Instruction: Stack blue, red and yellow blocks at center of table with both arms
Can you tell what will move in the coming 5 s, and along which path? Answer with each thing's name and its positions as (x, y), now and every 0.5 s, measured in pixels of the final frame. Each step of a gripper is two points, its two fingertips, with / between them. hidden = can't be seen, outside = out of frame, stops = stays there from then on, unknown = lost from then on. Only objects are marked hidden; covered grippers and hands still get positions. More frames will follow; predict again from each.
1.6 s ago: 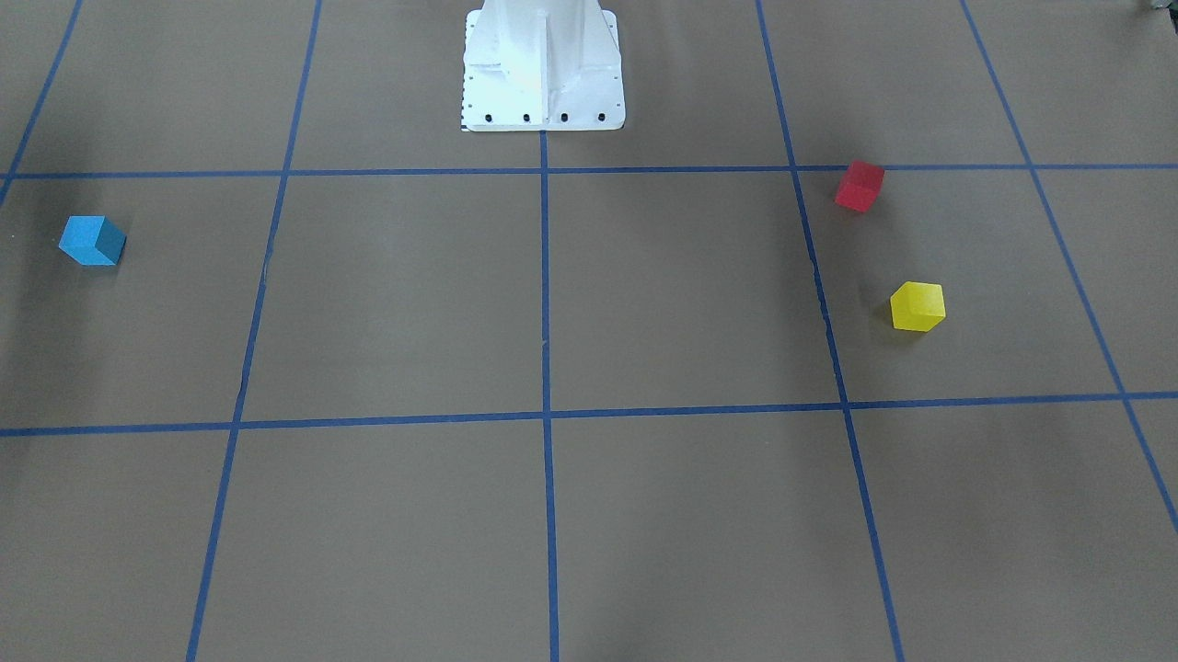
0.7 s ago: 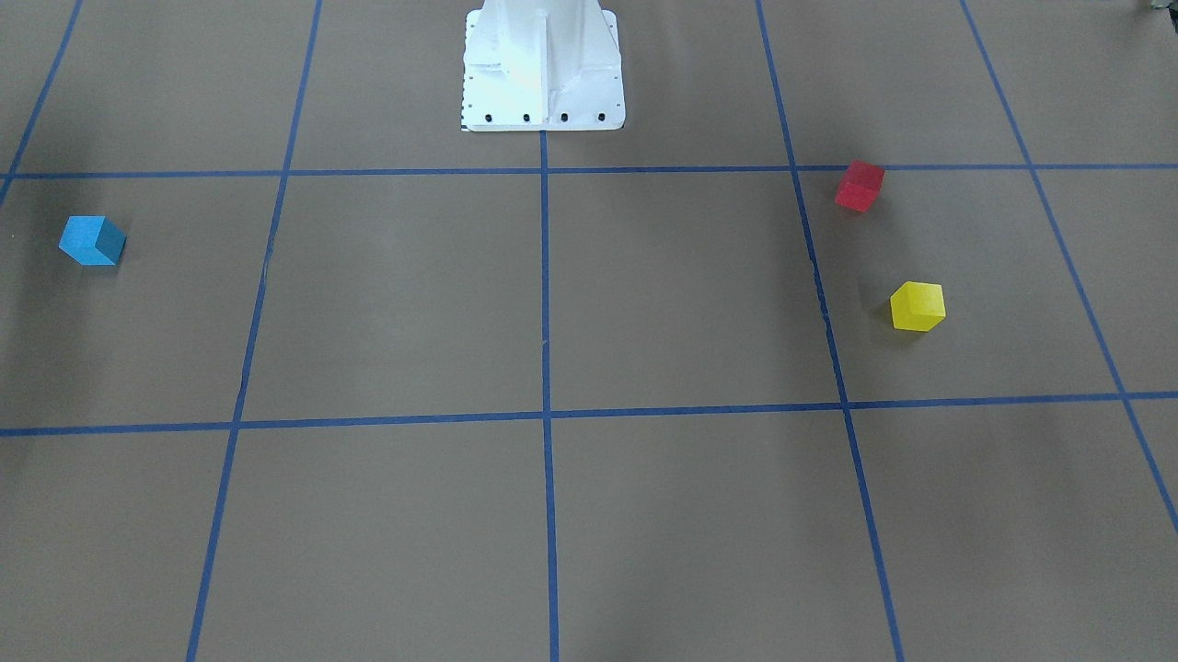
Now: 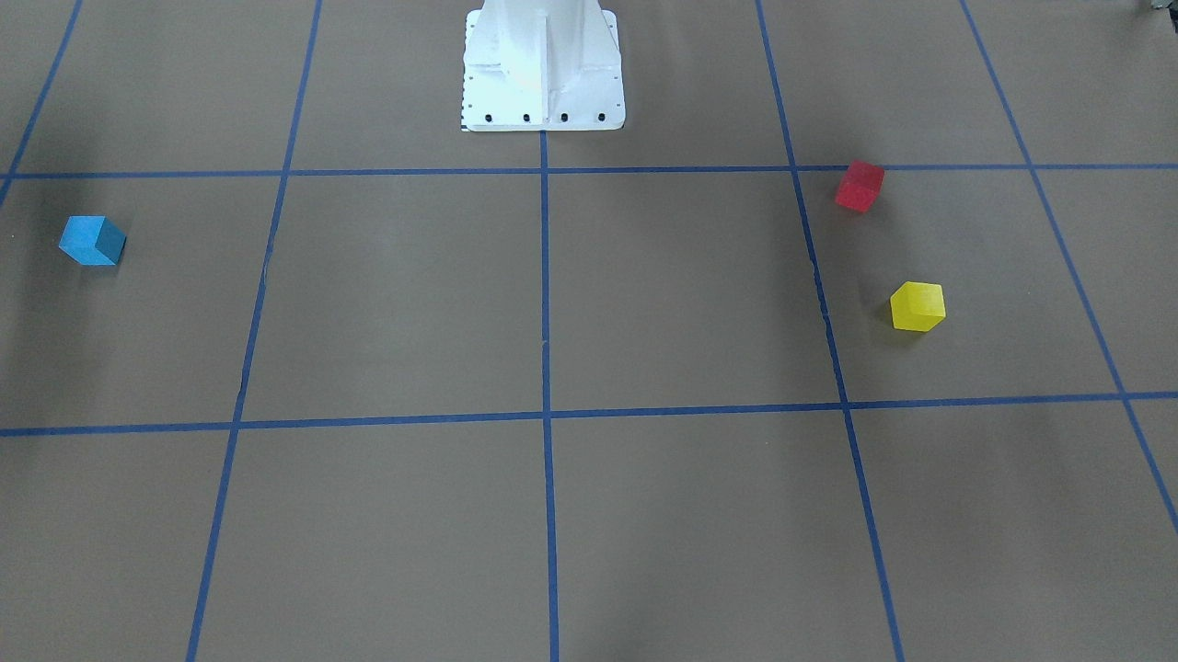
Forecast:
blue block: (92, 239) (92, 239) (92, 239) (92, 239) (92, 239) (92, 239) (92, 239) (92, 239) (180, 267) (279, 297) (362, 321)
robot's left gripper: outside outside outside outside outside outside outside outside outside outside/(1145, 262) outside/(1118, 272)
robot's right gripper: outside outside (11, 256)/outside (67, 246)/outside (95, 238)/(28, 247) (115, 239)/(49, 245) (124, 238)/(59, 245) (129, 243)/(74, 248) (135, 247)/(99, 251) (239, 299)/(201, 305) (440, 314)/(401, 319)

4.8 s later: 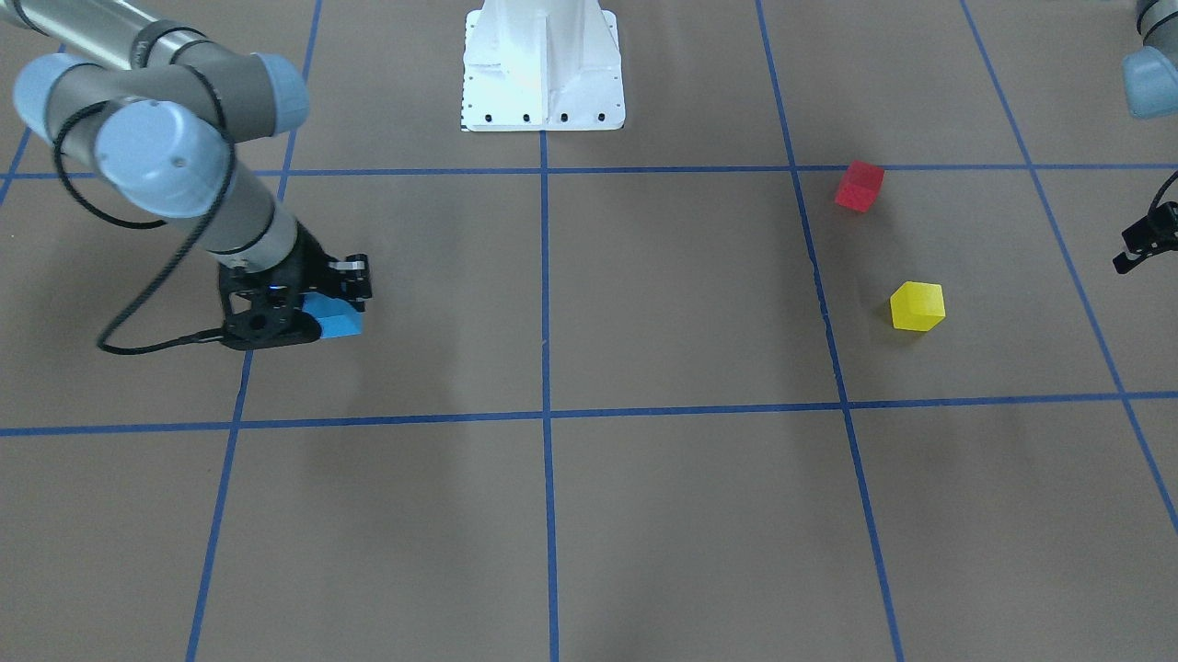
blue block: (333, 314) (398, 330) (463, 345) (528, 360) (533, 356) (537, 352) stops
robot's left gripper: outside/(1123, 268) outside/(1118, 274) outside/(1118, 275) outside/(1118, 275) outside/(1118, 276) outside/(1119, 275) outside/(1118, 275) outside/(1118, 275) (1163, 284)/(1096, 283) (1027, 247)/(963, 251) (916, 200)/(855, 191)
robot's right gripper: (347, 307)/(308, 312) (505, 333)/(467, 337) (544, 358)/(507, 360) (551, 360)/(515, 361) (553, 355)/(518, 357) (557, 354)/(522, 356) (561, 352)/(525, 354) (564, 352)/(527, 353) (584, 337)/(518, 341) (459, 302)/(391, 308) (343, 294)/(273, 300)

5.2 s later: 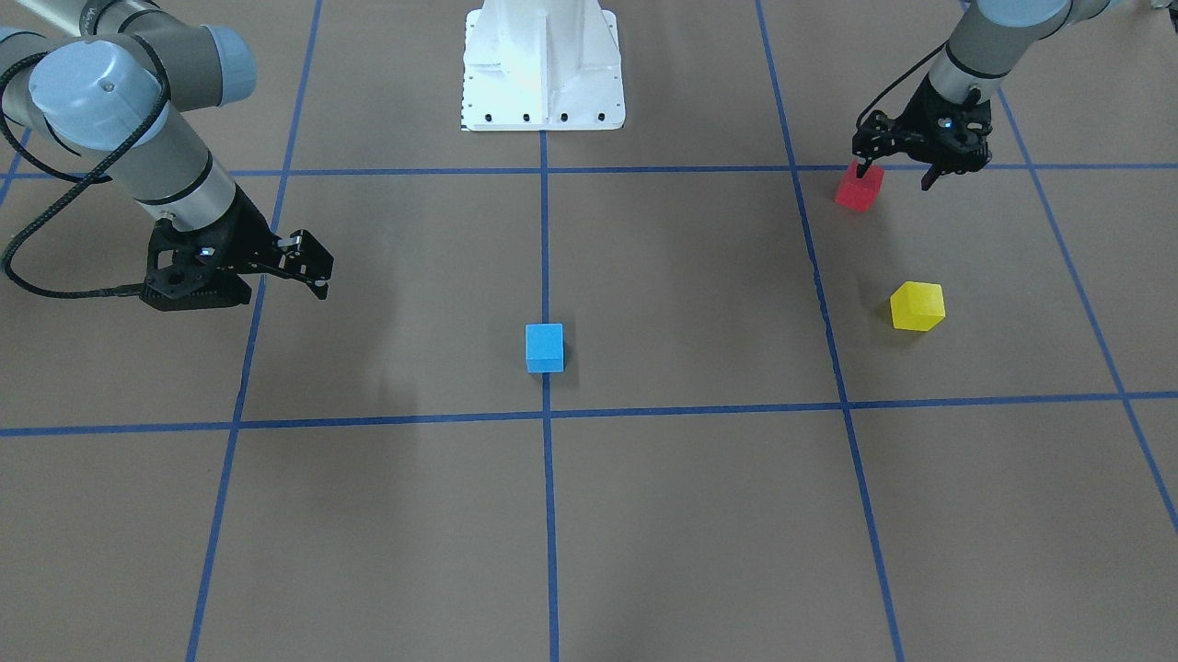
red block: (860, 186) (860, 186) (860, 186) (860, 186) (853, 187) (839, 189) (776, 209) (676, 250) (576, 290) (531, 317) (533, 331)
robot's left gripper: (920, 189)/(860, 177) (902, 179)/(847, 163) (885, 184)/(832, 166) (882, 190)/(829, 172) (875, 196)/(825, 179) (859, 195)/(829, 185) (779, 208)/(744, 201) (635, 221)/(596, 219) (556, 286)/(516, 285) (547, 328)/(507, 328) (552, 339)/(512, 339)
robot's right gripper: (324, 296)/(254, 301) (316, 296)/(246, 301) (315, 296)/(245, 302) (315, 297)/(245, 303) (316, 300)/(247, 306) (316, 301)/(247, 306) (305, 303)/(235, 307) (230, 320)/(157, 320) (140, 328)/(64, 325) (130, 326)/(54, 322) (130, 326)/(54, 322)

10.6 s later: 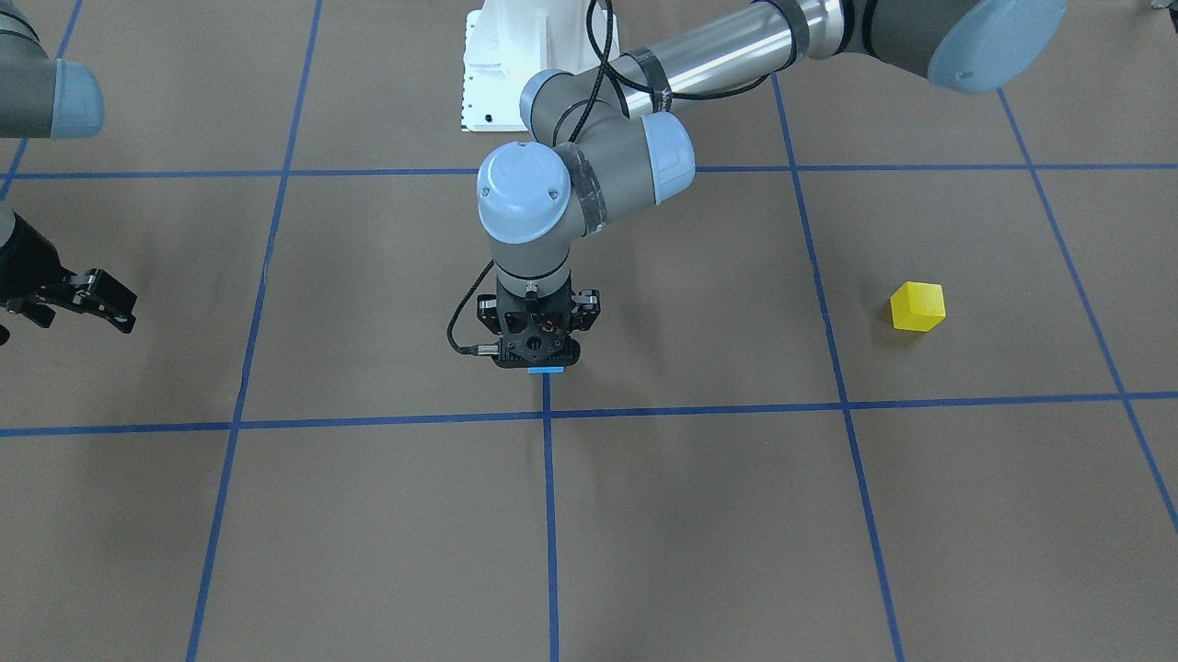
robot's left gripper: (562, 340)/(524, 341) (562, 339)/(523, 340) (562, 339)/(523, 340) (564, 339)/(525, 340) (575, 337)/(520, 338) (572, 323)/(503, 323) (697, 291)/(626, 284) (902, 294)/(834, 280) (966, 309)/(898, 293) (961, 321)/(898, 307) (954, 316)/(893, 307)

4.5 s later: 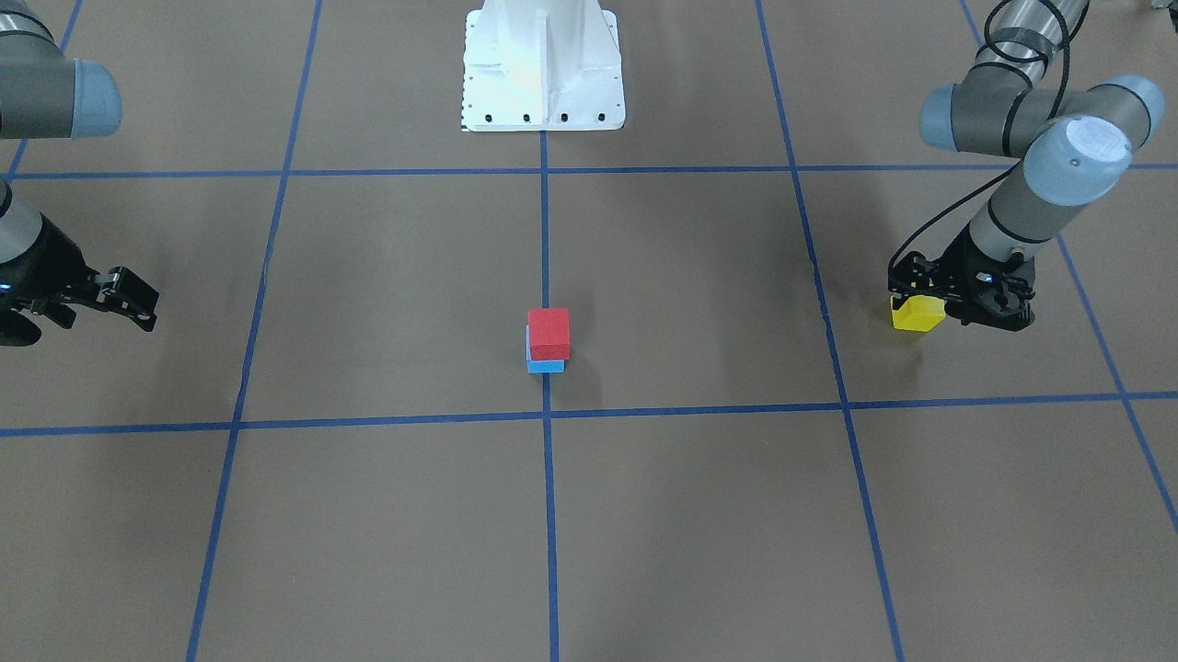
yellow block: (918, 305) (918, 305) (918, 305) (910, 302) (857, 290) (698, 275) (632, 285) (587, 300) (547, 315) stops
robot's left gripper: (961, 321)/(898, 307) (954, 316)/(893, 307) (954, 316)/(894, 308) (942, 314)/(895, 308) (889, 297)/(853, 291) (728, 279)/(687, 276) (583, 298)/(538, 298) (566, 318)/(523, 319) stops

